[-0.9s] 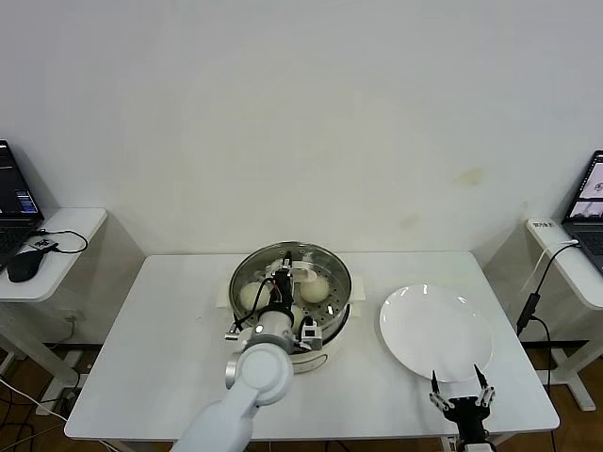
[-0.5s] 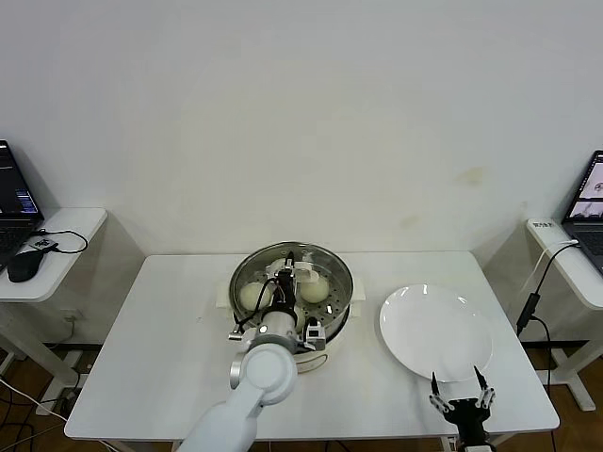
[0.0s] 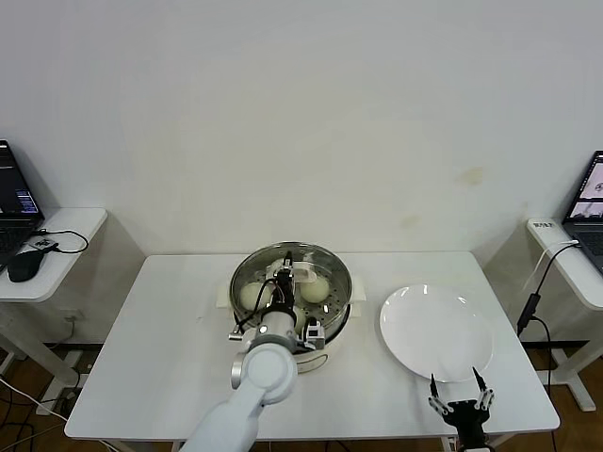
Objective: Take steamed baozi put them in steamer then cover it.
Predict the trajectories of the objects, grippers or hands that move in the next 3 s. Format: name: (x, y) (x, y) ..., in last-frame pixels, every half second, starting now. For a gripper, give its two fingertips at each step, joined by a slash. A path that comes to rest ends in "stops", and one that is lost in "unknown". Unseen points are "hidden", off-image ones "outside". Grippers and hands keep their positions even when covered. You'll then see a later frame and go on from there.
robot's left gripper: (292, 252)/(292, 254) (294, 254)/(294, 257) (291, 249)/(294, 269) (263, 267)/(276, 297) (187, 305)/(229, 325) (141, 351)/(187, 353) (142, 372)/(186, 371)
robot's right gripper: (475, 369)/(435, 374) (473, 370)/(433, 374) (471, 370)/(431, 376) (472, 372)/(432, 377) (469, 374)/(430, 380) (460, 378)/(420, 386) (453, 378)/(413, 387)

